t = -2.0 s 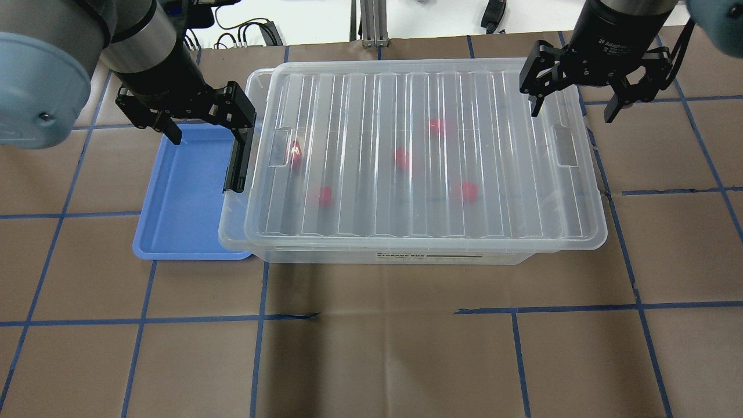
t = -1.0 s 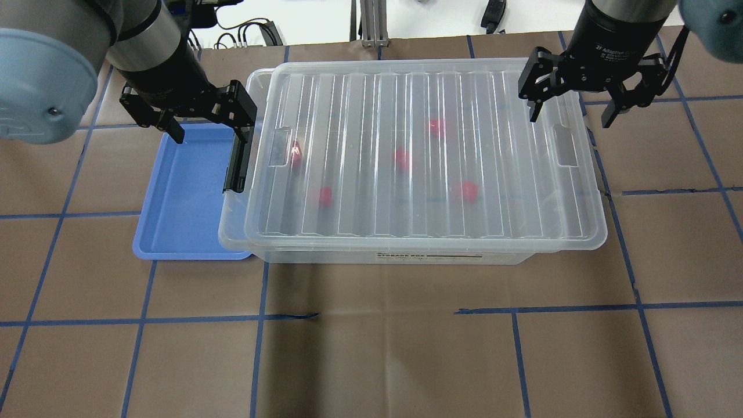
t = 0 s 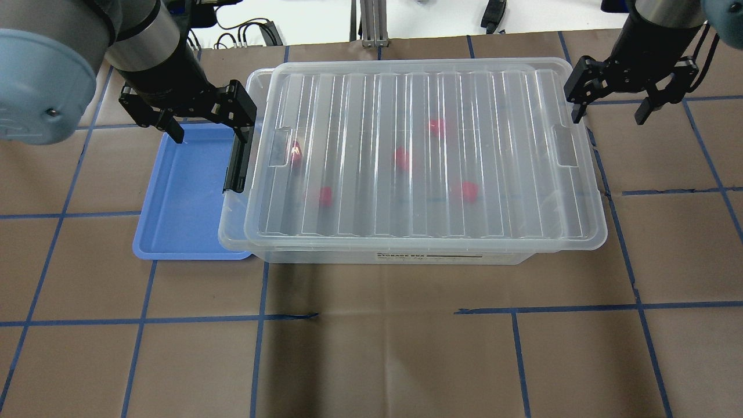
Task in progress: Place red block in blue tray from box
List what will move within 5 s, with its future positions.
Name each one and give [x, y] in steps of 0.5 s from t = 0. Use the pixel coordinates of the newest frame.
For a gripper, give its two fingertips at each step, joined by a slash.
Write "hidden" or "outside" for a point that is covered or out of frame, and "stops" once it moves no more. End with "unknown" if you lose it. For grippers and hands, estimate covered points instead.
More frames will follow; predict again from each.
clear plastic box lid: [425, 151] [425, 151] [425, 151] [425, 151] [428, 151] [453, 150] [489, 150] [515, 151] [537, 151] [555, 150] [555, 150]
robot's left gripper: [185, 138]/[244, 138] [185, 139]/[244, 138] [185, 139]/[244, 138] [184, 139]/[243, 138] [184, 139]/[243, 139] [184, 141]/[243, 140] [188, 142]/[245, 146] [206, 143]/[249, 166] [241, 145]/[256, 184] [277, 140]/[277, 181] [305, 151]/[304, 188]
robot's right gripper: [577, 120]/[636, 122] [590, 150]/[645, 153] [590, 163]/[643, 168] [577, 163]/[628, 169] [581, 169]/[630, 171] [604, 167]/[655, 163] [644, 165]/[701, 157] [673, 168]/[732, 160] [704, 170]/outside [724, 166]/outside [740, 137]/outside

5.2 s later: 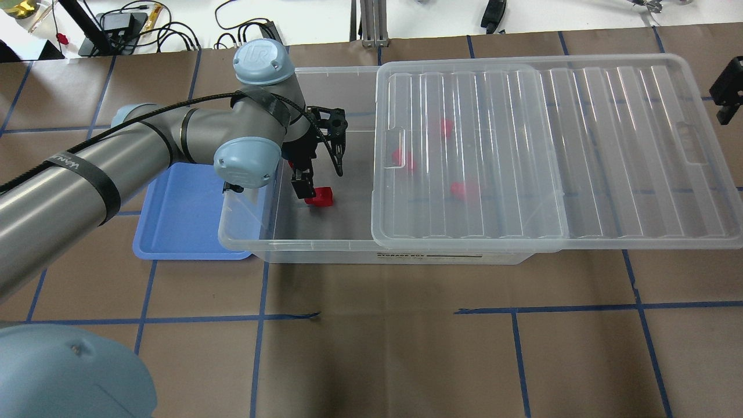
clear plastic box lid: [555, 150] [555, 150] [555, 150] [555, 150] [555, 150] [555, 150] [555, 150] [555, 150] [551, 149] [545, 148] [538, 148]
red block: [319, 196] [319, 196] [320, 195] [304, 169] [266, 145] [196, 141] [186, 166] [202, 179] [208, 185] stops
robot's left gripper: [310, 159]/[310, 194] [316, 176]/[316, 210] [318, 189]/[318, 205] [311, 168]/[312, 182] [264, 138]/[265, 153] [187, 138]/[186, 153] [187, 165]/[184, 179] [203, 177]/[199, 189] [206, 167]/[200, 191] [190, 146]/[184, 182] [182, 134]/[183, 175]
robot's right gripper: [722, 120]/outside [624, 86]/[695, 89] [542, 92]/[608, 99] [532, 108]/[597, 115] [532, 113]/[597, 121] [558, 109]/[623, 117] [679, 106]/outside outside outside [732, 170]/outside [710, 167]/outside

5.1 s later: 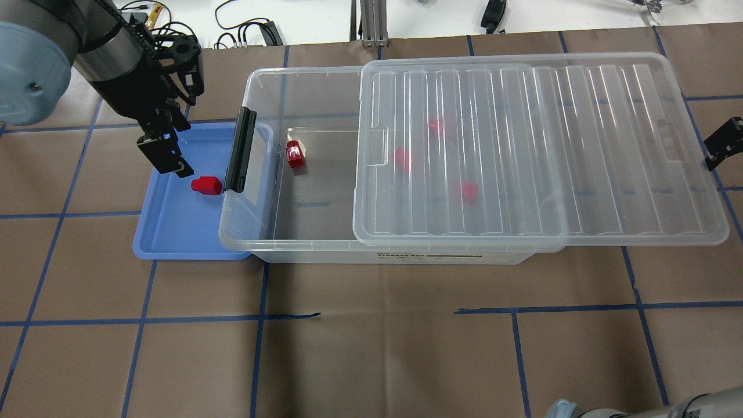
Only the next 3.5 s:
clear plastic box lid: [537, 147] [508, 150] [482, 150] [453, 150] [423, 150] stops
robot's left gripper: [185, 134]/[188, 175] [183, 133]/[216, 165] [166, 137]/[221, 145] [165, 141]/[225, 134] [183, 142]/[242, 134] stops
robot's right gripper: [708, 167]/outside [681, 177]/[731, 179] [653, 178]/[701, 177] [627, 174]/[674, 172] [596, 171]/[644, 169] [603, 154]/[654, 150] [604, 121]/[664, 120] [535, 108]/[600, 110]

